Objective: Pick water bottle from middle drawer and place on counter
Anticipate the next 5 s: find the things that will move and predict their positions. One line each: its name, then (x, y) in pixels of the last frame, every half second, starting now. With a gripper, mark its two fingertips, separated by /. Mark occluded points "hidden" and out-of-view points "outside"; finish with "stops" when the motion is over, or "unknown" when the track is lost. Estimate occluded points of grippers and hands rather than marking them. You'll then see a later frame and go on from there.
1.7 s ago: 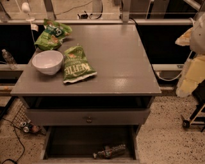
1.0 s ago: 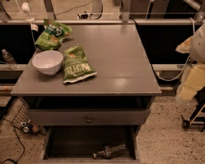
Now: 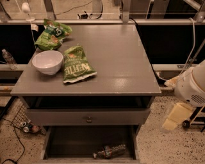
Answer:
robot gripper: (165, 84)/(163, 131) (162, 87)/(162, 134) (158, 94)/(157, 141) (152, 102)/(151, 149) (144, 108)/(143, 154) (138, 112)/(137, 157) (134, 115)/(137, 158) (130, 119)/(137, 159) (127, 121)/(138, 162) (122, 124)/(135, 163) (118, 127)/(131, 163)

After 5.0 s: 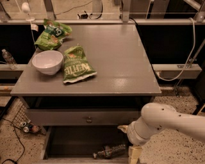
robot gripper: (118, 127)/(131, 163) (117, 128)/(130, 163) (116, 129)/(129, 163) (116, 130)/(127, 163) (115, 132)/(125, 161) (115, 130)/(126, 162) (115, 133)/(123, 158) (115, 138)/(120, 155) (114, 139)/(119, 156) (113, 138)/(118, 155) (113, 140)/(117, 155)

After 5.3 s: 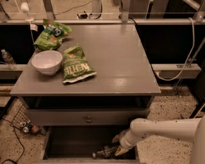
clear plastic water bottle: (110, 152) (109, 153) (109, 153) (113, 151) (118, 148) (120, 145) (119, 144) (120, 141) (127, 137) (139, 134) (148, 130)
robot gripper: (112, 142)/(116, 155) (112, 143)/(115, 156) (112, 145)/(114, 156) (117, 143)/(119, 154) (121, 141)/(123, 153) (124, 139)/(126, 151) (123, 137)/(125, 149) (125, 133)/(127, 146) (133, 130)/(134, 142) (146, 127)/(147, 140) (155, 122)/(156, 136)

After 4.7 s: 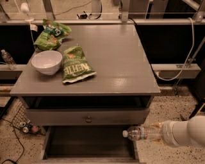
clear plastic water bottle: (143, 133) (150, 128) (154, 124) (157, 119) (162, 112) (167, 105) (171, 102) (173, 98) (170, 94) (167, 89) (160, 85)
robot gripper: (150, 126)/(152, 139) (157, 120)/(159, 135) (161, 116)/(163, 131) (165, 111)/(167, 127) (171, 103)/(173, 120) (176, 97)/(178, 114) (180, 94)/(182, 110) (183, 90)/(184, 106) (180, 85)/(182, 101) (176, 80)/(178, 95) (168, 75)/(170, 90)

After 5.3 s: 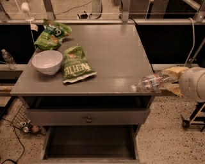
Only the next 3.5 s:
clear plastic water bottle: (154, 81) (144, 79) (135, 77) (132, 76) (128, 75) (125, 74) stops
robot gripper: (162, 72)/(164, 86) (150, 68)/(153, 81) (140, 66)/(143, 78) (135, 64)/(140, 77) (130, 63)/(136, 75) (126, 62)/(134, 75) (125, 61)/(136, 79) (121, 50)/(138, 80)

